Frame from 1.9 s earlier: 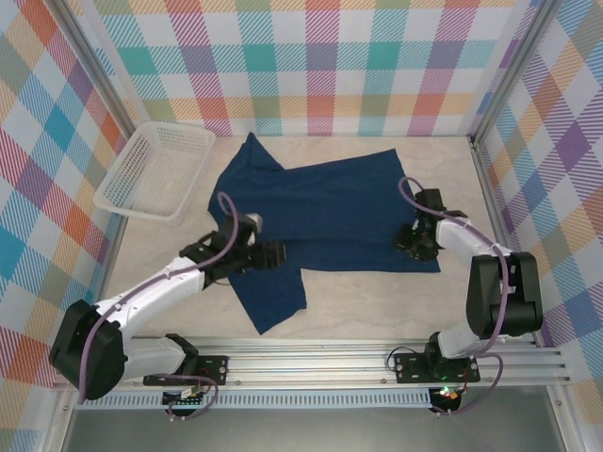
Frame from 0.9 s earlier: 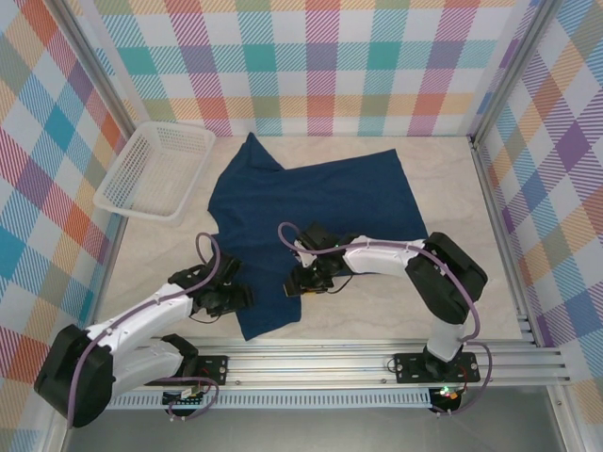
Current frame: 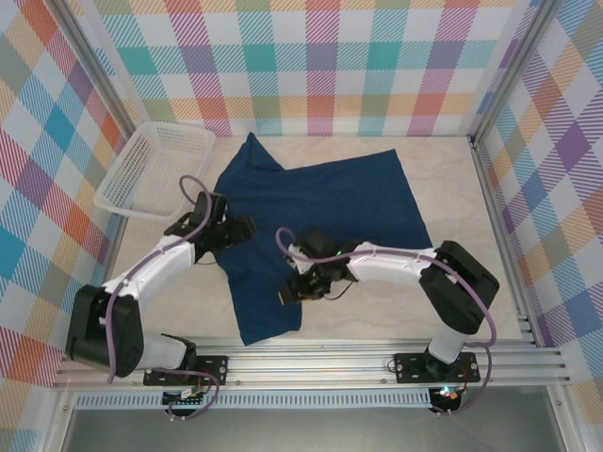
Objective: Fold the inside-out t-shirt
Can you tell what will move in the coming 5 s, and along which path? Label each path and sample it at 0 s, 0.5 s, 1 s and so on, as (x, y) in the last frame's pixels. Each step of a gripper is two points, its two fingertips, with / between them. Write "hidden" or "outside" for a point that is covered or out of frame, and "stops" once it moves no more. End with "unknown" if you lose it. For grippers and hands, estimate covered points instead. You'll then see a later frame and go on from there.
navy blue t-shirt: (310, 229) (311, 229) (314, 232) (317, 232) (317, 228) (317, 228) (317, 228) (322, 222) stops
robot's left gripper: (228, 239)/(248, 229) (240, 238)/(261, 228) (229, 245)/(250, 235) (235, 230)/(257, 220) (224, 245)/(247, 236) (234, 198)/(255, 188) (245, 185)/(265, 175) (254, 171)/(273, 162) (244, 191)/(264, 180) (237, 235)/(257, 224) (226, 237)/(246, 226)
robot's right gripper: (284, 300)/(295, 299) (363, 219)/(376, 224) (397, 225)/(407, 233) (401, 231)/(411, 240) (398, 214)/(410, 223) (379, 174)/(388, 182) (381, 171)/(389, 179) (395, 162)/(402, 171) (393, 181)/(404, 190) (410, 228)/(421, 238) (406, 234)/(417, 244)

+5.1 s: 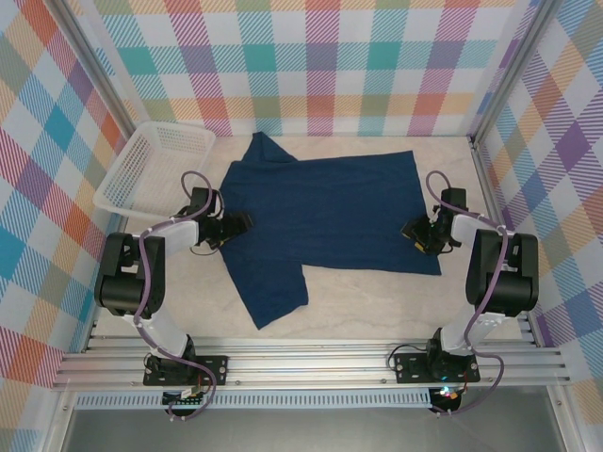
robot's left gripper: (226, 237)/(246, 226) (224, 242)/(245, 230) (230, 239)/(252, 230) (243, 322)/(261, 320) (253, 326)/(266, 326) (257, 326)/(257, 326) (256, 314)/(256, 314) (259, 311)/(259, 311) (259, 310)/(259, 310) (254, 297)/(254, 297) (244, 261)/(245, 261)
robot's right gripper: (405, 234)/(416, 244) (409, 237)/(421, 247) (412, 237)/(424, 247) (399, 249)/(412, 258) (398, 249)/(411, 258) (401, 251)/(414, 259) (430, 258)/(444, 269) (437, 270)/(448, 280) (440, 275)/(445, 279) (440, 272)/(440, 272) (442, 251)/(442, 251)

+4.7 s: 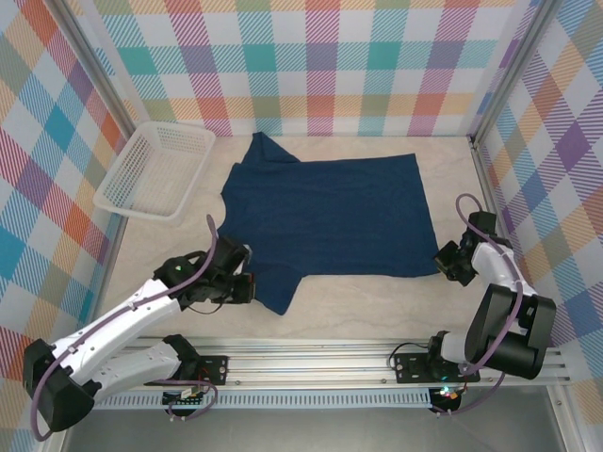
navy blue t-shirt: (320, 221) (321, 209) (322, 199) (322, 197) (322, 196) (322, 195) (322, 195) (322, 195) (322, 195) (321, 215) (320, 235)
robot's left gripper: (249, 291)/(249, 291) (246, 234)/(247, 234) (243, 196)/(244, 196) (243, 179)/(244, 178) (247, 175)/(248, 175) (235, 177)/(235, 177) (239, 177)/(242, 176) (241, 190)/(255, 183) (245, 224)/(259, 217) (237, 250)/(251, 243) (233, 272)/(248, 265)
robot's right gripper: (442, 269)/(442, 269) (442, 232)/(442, 233) (434, 209)/(435, 210) (426, 198)/(427, 199) (427, 197)/(428, 198) (426, 195)/(427, 196) (418, 187)/(424, 192) (398, 190)/(410, 198) (405, 215)/(415, 222) (408, 239)/(418, 246) (407, 257)/(419, 264)

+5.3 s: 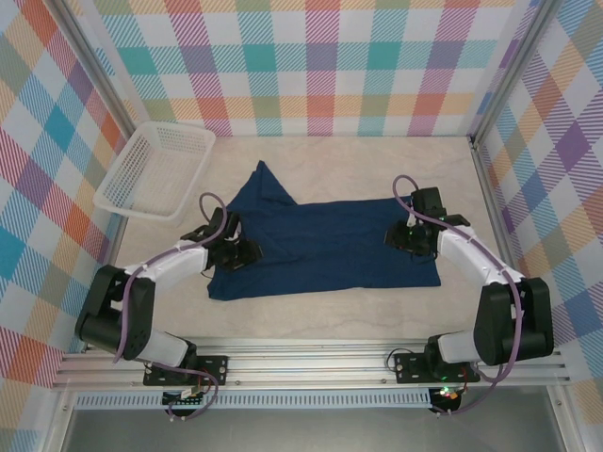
robot's left gripper: (246, 261)/(257, 256) (255, 261)/(261, 259) (262, 246)/(262, 246) (280, 212)/(294, 208) (243, 261)/(260, 257) (232, 282)/(249, 276) (239, 222)/(258, 216) (238, 204)/(257, 198) (243, 199)/(261, 193) (254, 186)/(269, 182) (257, 170)/(272, 168)
robot's right gripper: (391, 240)/(404, 244) (389, 243)/(402, 247) (388, 245)/(401, 249) (388, 244)/(401, 248) (401, 248)/(414, 255) (408, 268)/(420, 277) (418, 218)/(432, 227) (416, 204)/(429, 211) (416, 203)/(422, 206) stops

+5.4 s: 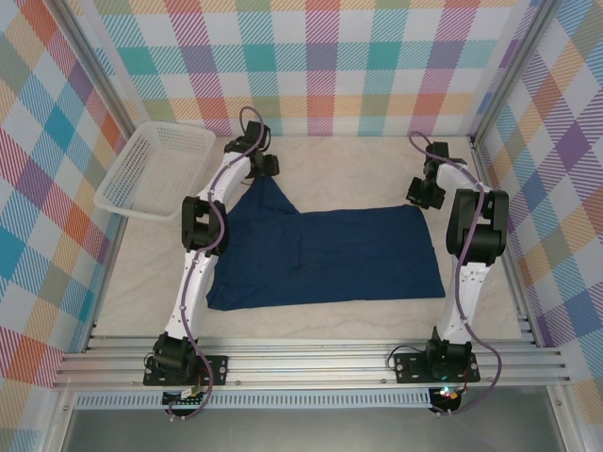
navy blue t-shirt: (320, 252) (320, 252) (320, 252) (320, 252) (320, 252) (322, 253) (323, 255) (323, 262) (323, 268) stops
robot's left gripper: (254, 172)/(271, 169) (248, 188)/(265, 186) (260, 198)/(272, 197) (265, 201)/(269, 201) (268, 198)/(269, 198) (267, 183)/(267, 183) (256, 205)/(256, 205) (252, 229)/(253, 229) (259, 258)/(259, 258) (271, 270)/(271, 270) (253, 260)/(269, 260)
robot's right gripper: (416, 204)/(417, 204) (416, 204)/(417, 204) (416, 204)/(417, 204) (415, 204)/(416, 204) (415, 204)/(416, 204) (415, 200)/(415, 200) (421, 205)/(421, 205) (427, 223)/(428, 223) (428, 241)/(431, 242) (402, 230)/(415, 234) (342, 245)/(355, 246)

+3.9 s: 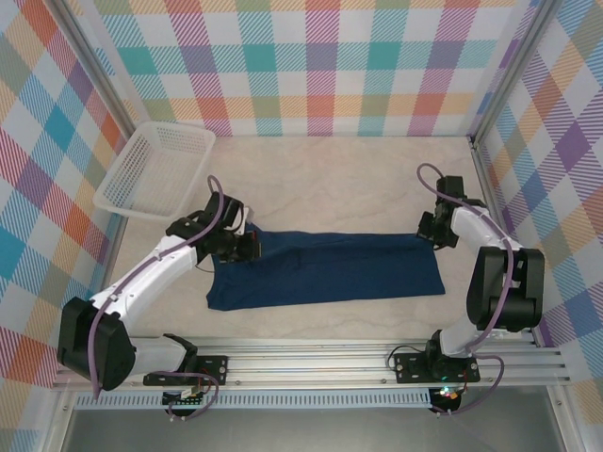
robot's left gripper: (257, 253)/(257, 253) (269, 269)/(270, 269) (260, 265)/(273, 264) (206, 265)/(221, 256) (222, 264)/(234, 256) (233, 269)/(239, 266) (237, 267)/(237, 267) (232, 277)/(232, 276) (233, 279)/(233, 279) (222, 282)/(234, 278) (206, 272)/(221, 265)
robot's right gripper: (428, 237)/(430, 237) (411, 231)/(423, 236) (359, 241)/(371, 243) (252, 279)/(262, 271) (259, 281)/(268, 273) (274, 274)/(284, 266) (281, 271)/(291, 264) (297, 266)/(307, 259) (283, 278)/(293, 272) (261, 299)/(271, 293) (254, 299)/(264, 292)

